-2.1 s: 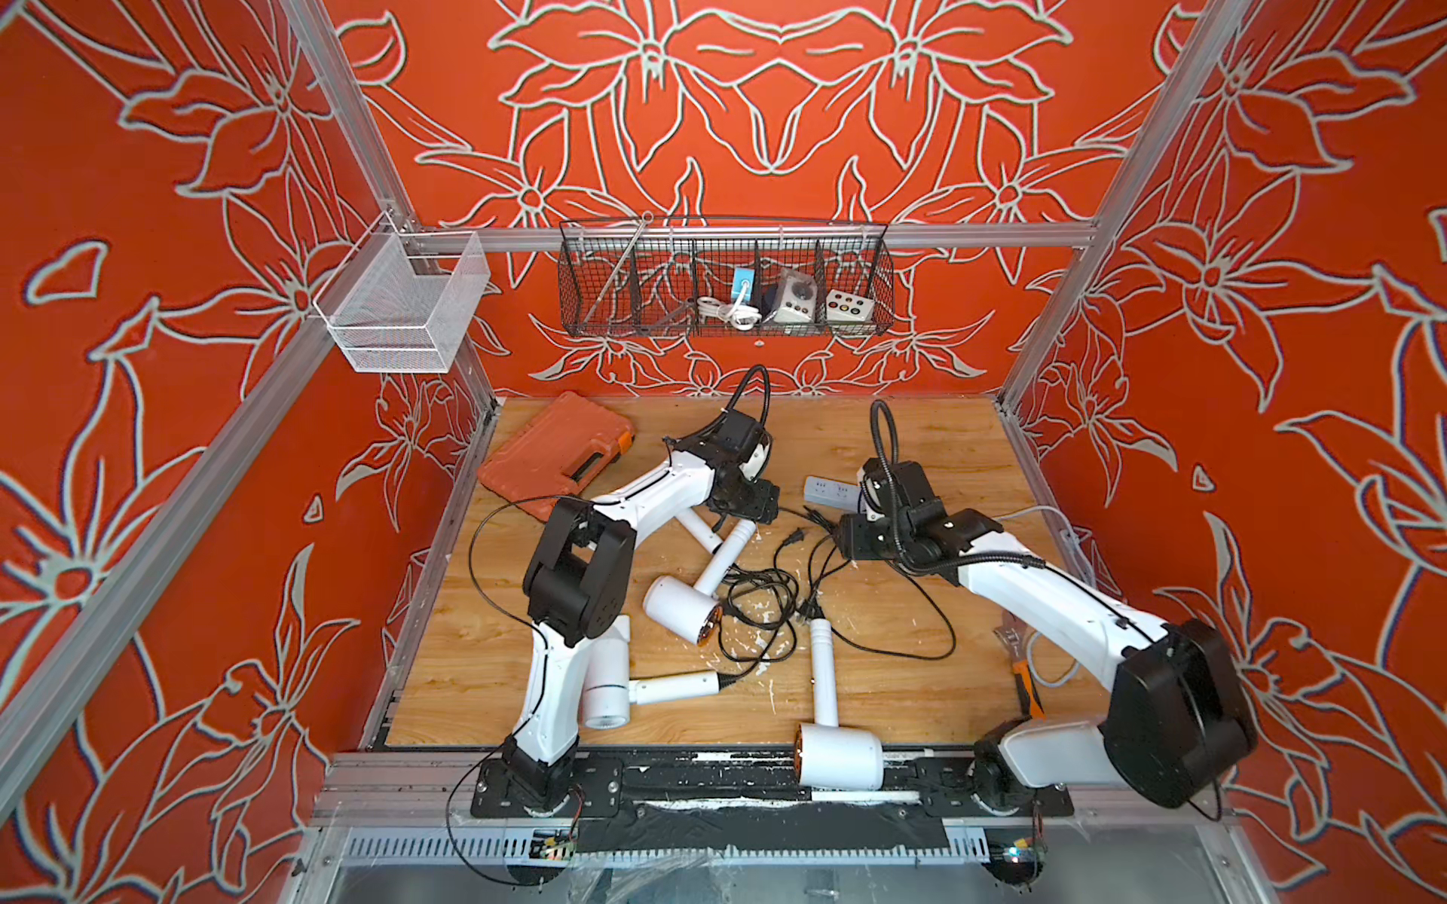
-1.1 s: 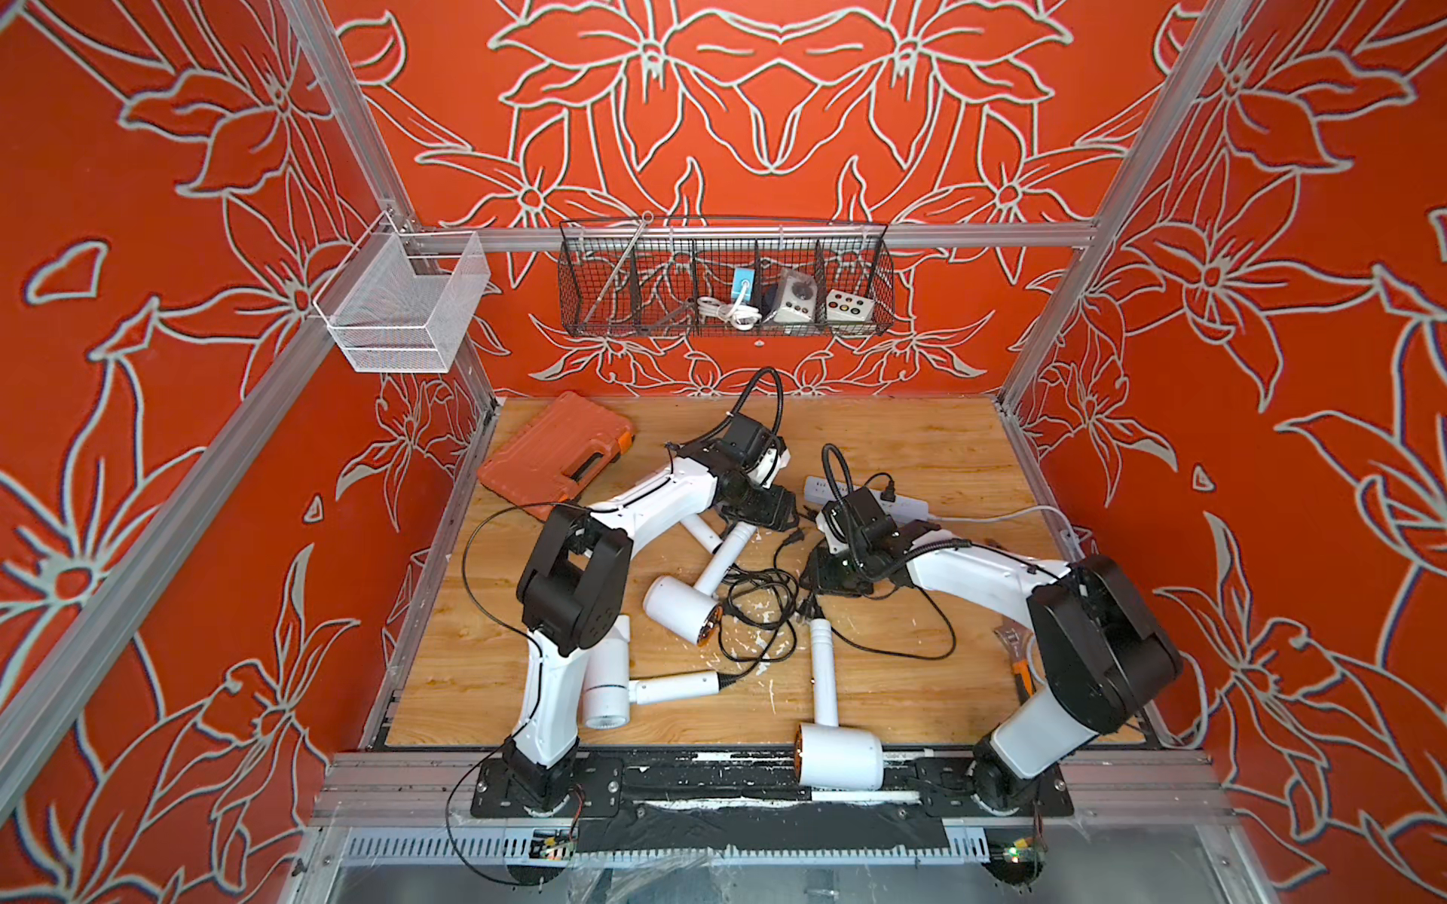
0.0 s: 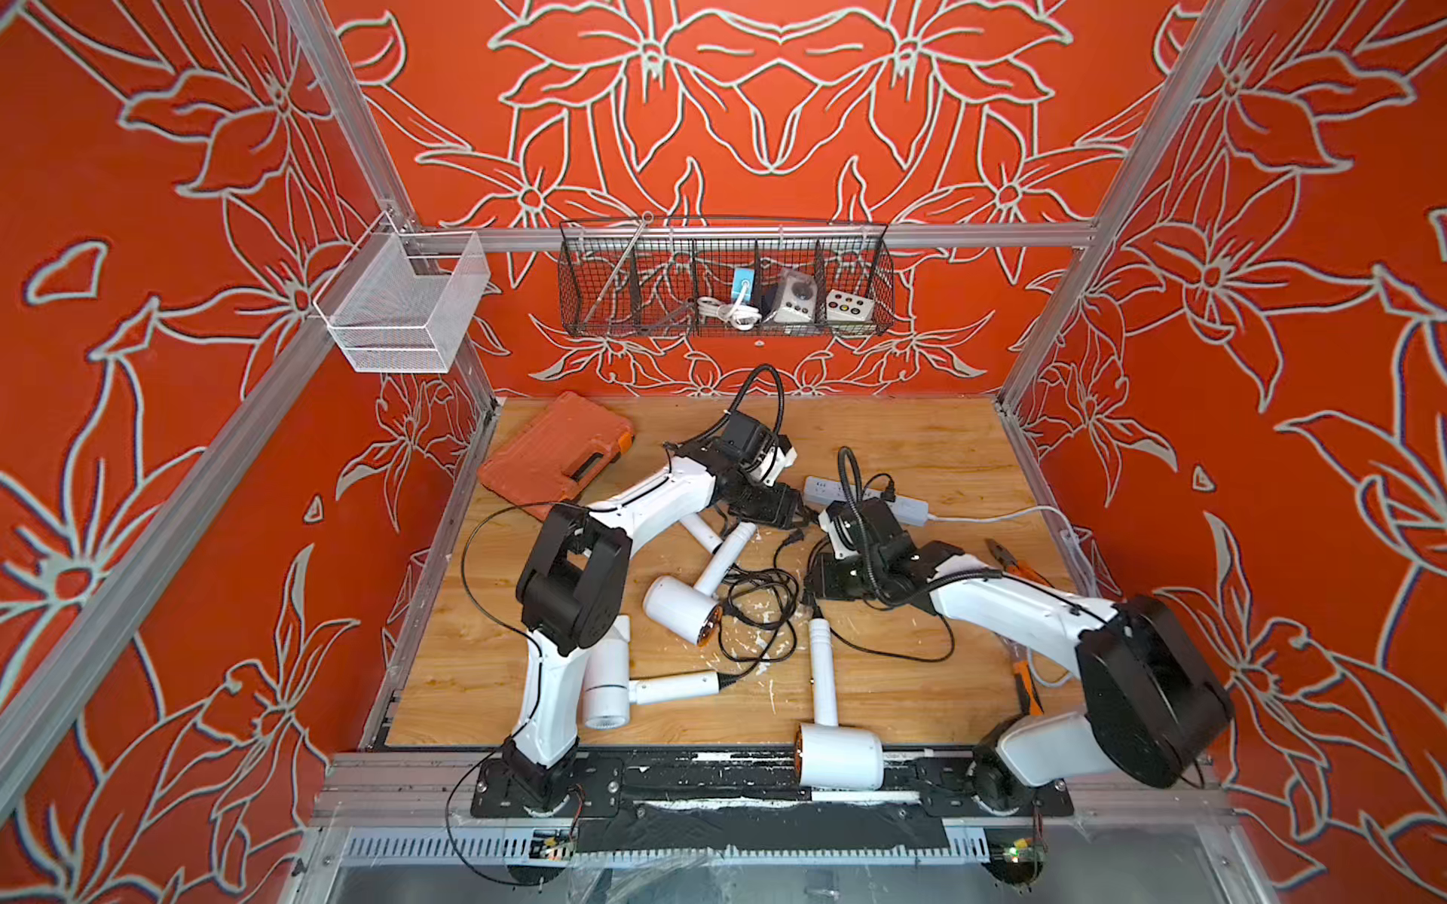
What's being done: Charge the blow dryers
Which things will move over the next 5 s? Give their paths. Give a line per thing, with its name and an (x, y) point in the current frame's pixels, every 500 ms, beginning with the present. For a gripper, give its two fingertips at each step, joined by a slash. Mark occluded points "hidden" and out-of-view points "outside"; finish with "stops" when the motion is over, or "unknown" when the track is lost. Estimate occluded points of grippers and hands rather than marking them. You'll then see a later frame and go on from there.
black plug with short bundled cord: (816, 518) (821, 525) (824, 529) (831, 531) (819, 517) (805, 502) (796, 502) stops
left gripper: (794, 529)/(805, 520) (813, 535)/(822, 526) (822, 541)/(831, 532) (823, 543)/(832, 534) (803, 525)/(815, 516) (782, 506)/(796, 497) (770, 510)/(785, 502) (758, 513)/(773, 506) stops
right gripper: (807, 597)/(809, 579) (815, 572)/(817, 556) (821, 574)/(823, 558) (837, 576)/(839, 559) (825, 585)/(827, 565) (809, 594)/(812, 572) (791, 579)/(796, 559) (773, 563)/(780, 546) (764, 556)/(771, 539) (768, 561)/(772, 540) (772, 566)/(773, 542)

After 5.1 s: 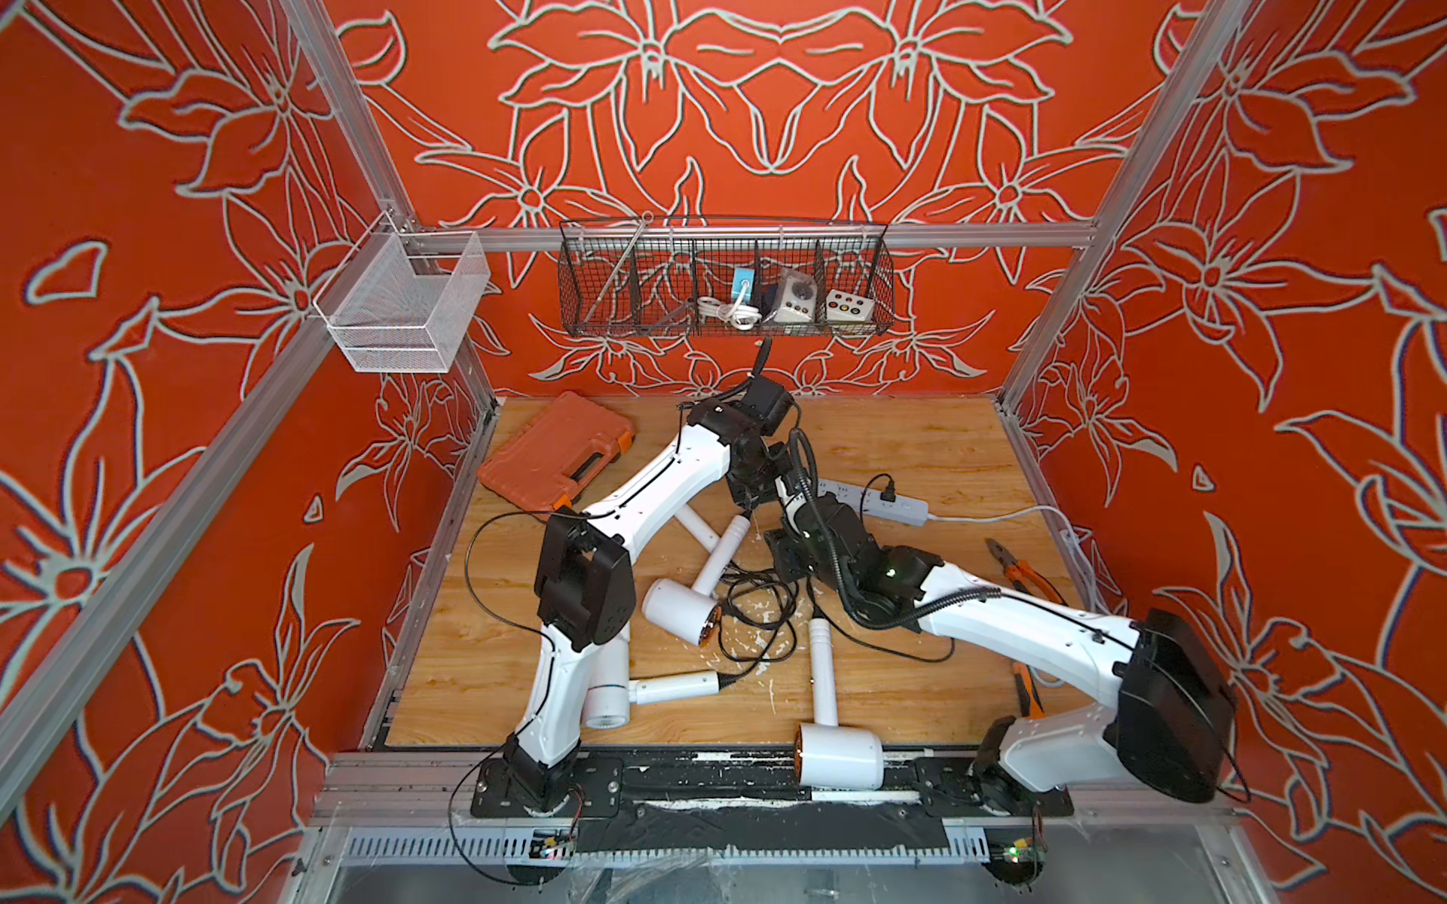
black plug with short bundled cord: (787, 502) (788, 503) (788, 505) (789, 506) (789, 506) (789, 506) (789, 506) (789, 506) (789, 506) (796, 511) (814, 526)
left gripper: (751, 511)/(769, 504) (753, 510)/(773, 502) (755, 509)/(777, 499) (757, 508)/(780, 497) (756, 508)/(777, 497) (752, 506)/(772, 497) (753, 507)/(774, 497) (759, 508)/(783, 497) (757, 508)/(781, 497) (760, 512)/(782, 501) (779, 519)/(797, 507)
right gripper: (773, 567)/(773, 542) (777, 572)/(777, 548) (781, 577)/(781, 554) (783, 579)/(783, 557) (777, 570)/(778, 548) (773, 563)/(775, 541) (777, 560)/(778, 537) (785, 560)/(783, 534) (781, 560)/(782, 534) (790, 561)/(793, 538) (828, 571)/(828, 547)

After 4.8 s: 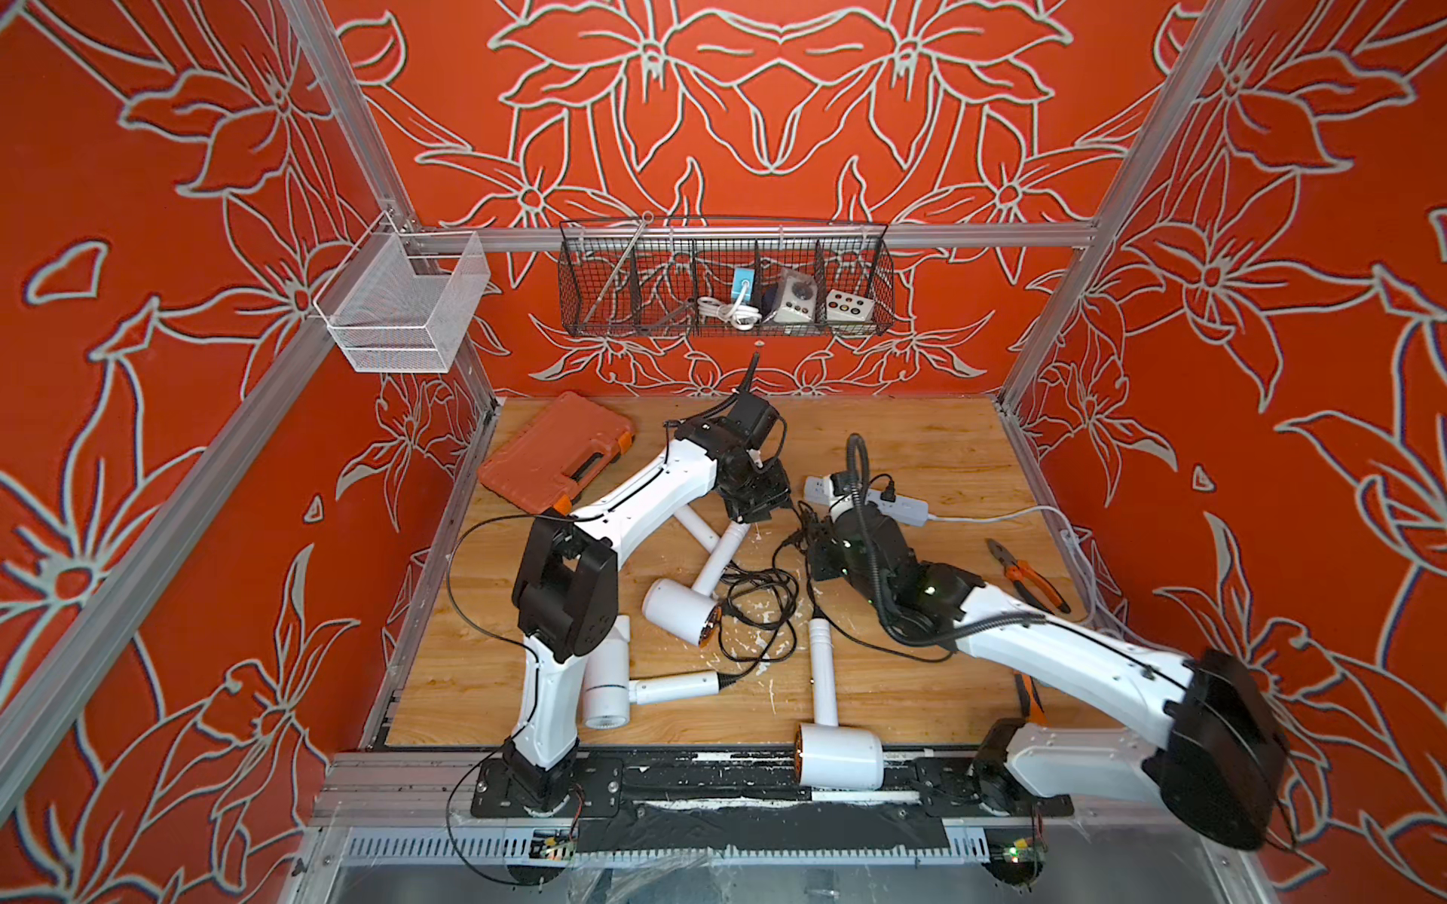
left gripper: (769, 518)/(789, 506) (790, 520)/(806, 508) (785, 501)/(801, 490) (782, 506)/(798, 494) (779, 509)/(795, 498) (775, 511)/(791, 502) (776, 508)/(792, 499) (798, 490)/(812, 481) (814, 481)/(827, 472) (820, 461)/(836, 452) (809, 475)/(824, 464)
right gripper: (809, 563)/(809, 538) (850, 580)/(850, 557) (829, 541)/(833, 522) (825, 506)/(832, 490) (838, 503)/(845, 487) (850, 495)/(857, 480) (847, 486)/(856, 473) (856, 506)/(863, 493) (859, 515)/(866, 501) (863, 530)/(870, 514) (861, 531)/(868, 515)

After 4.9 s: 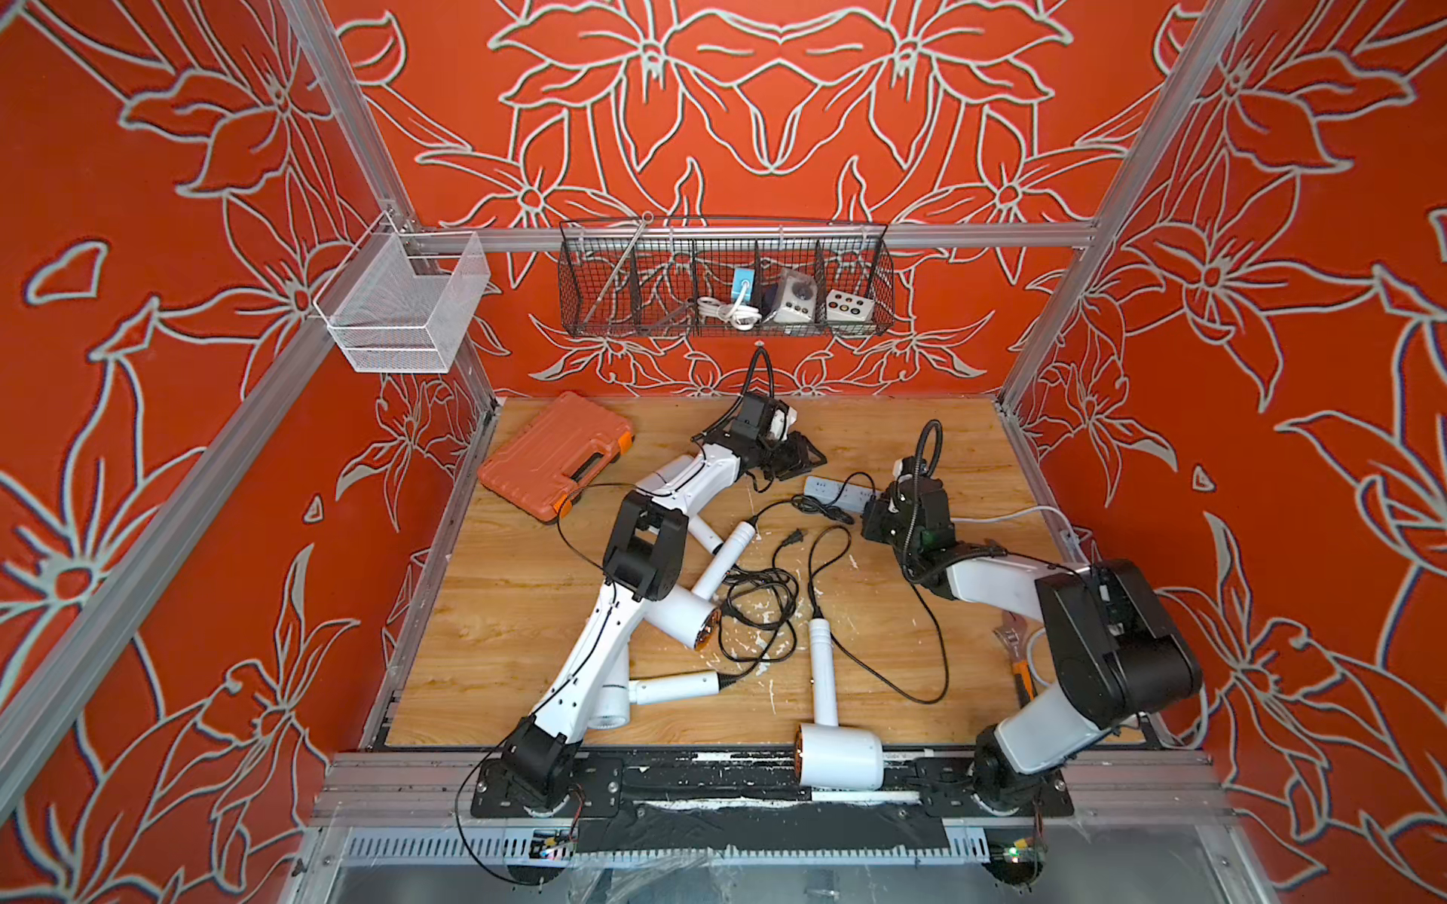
black plug with short bundled cord: (821, 508) (828, 527) (830, 538) (806, 527) (754, 465) (749, 435) (788, 472) (800, 480) stops
left gripper: (809, 470)/(825, 459) (803, 506)/(818, 497) (807, 522)/(823, 513) (768, 480)/(781, 469) (718, 479)/(732, 467) (715, 461)/(728, 450) (716, 474)/(730, 460) (717, 482)/(730, 470) stops
right gripper: (861, 533)/(868, 518) (861, 515)/(868, 499) (855, 524)/(861, 508) (810, 526)/(815, 508) (747, 484)/(753, 468) (751, 454)/(756, 438) (799, 518)/(804, 501) (822, 536)/(826, 518) stops

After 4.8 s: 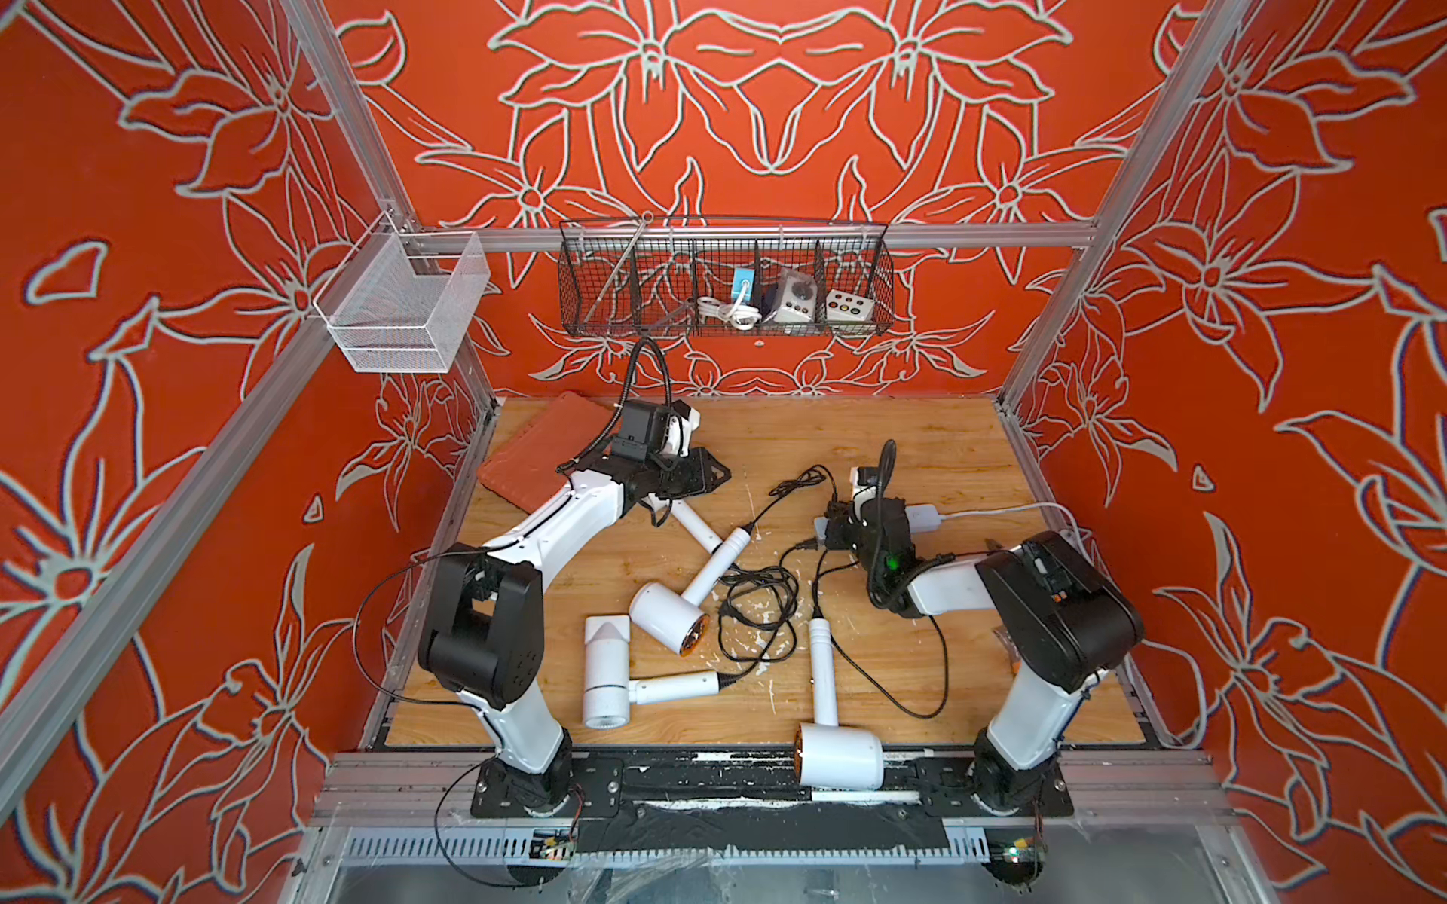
left gripper: (719, 484)/(732, 472) (721, 482)/(734, 471) (714, 478)/(728, 467) (705, 475)/(719, 463) (702, 474)/(716, 461) (698, 472)/(712, 461) (697, 472)/(712, 460) (696, 472)/(710, 459) (696, 473)/(710, 460) (724, 503)/(741, 490) (787, 574)/(805, 563)
right gripper: (823, 542)/(830, 524) (821, 550)/(828, 532) (817, 552)/(825, 534) (810, 551)/(819, 533) (804, 559)/(812, 540) (795, 547)/(802, 527) (791, 545)/(798, 527) (785, 552)/(791, 533) (797, 564)/(804, 544) (845, 569)/(850, 550) (895, 579)/(895, 556)

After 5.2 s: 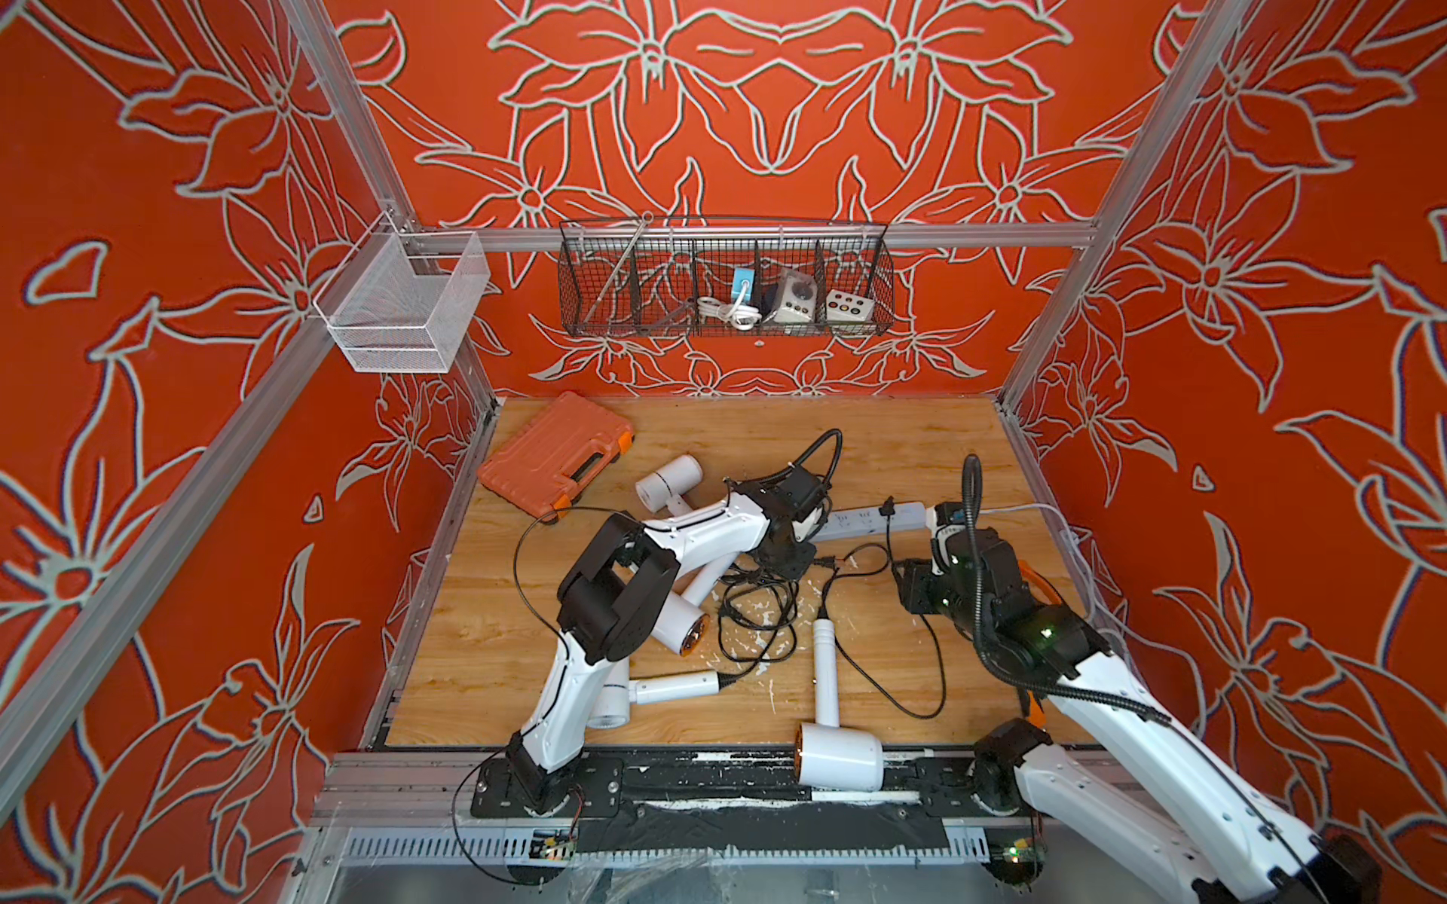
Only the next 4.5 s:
black plug on coiled cord: (823, 560) (826, 560) (827, 545) (826, 505) (821, 497) (791, 506) (769, 542) (784, 549) (791, 555) (793, 562)
left gripper: (789, 574)/(807, 563) (792, 587)/(809, 575) (792, 580)/(809, 568) (788, 545)/(807, 532) (778, 542)/(798, 529) (746, 549)/(771, 542) (739, 568)/(763, 561) (746, 588)/(769, 579) stops
right gripper: (895, 590)/(893, 567) (902, 596)/(897, 571) (902, 600)/(895, 575) (891, 603)/(884, 578) (861, 592)/(852, 567) (861, 583)/(852, 558) (837, 589)/(835, 554) (812, 583)/(809, 550) (798, 579)/(797, 546) (792, 580)/(793, 552)

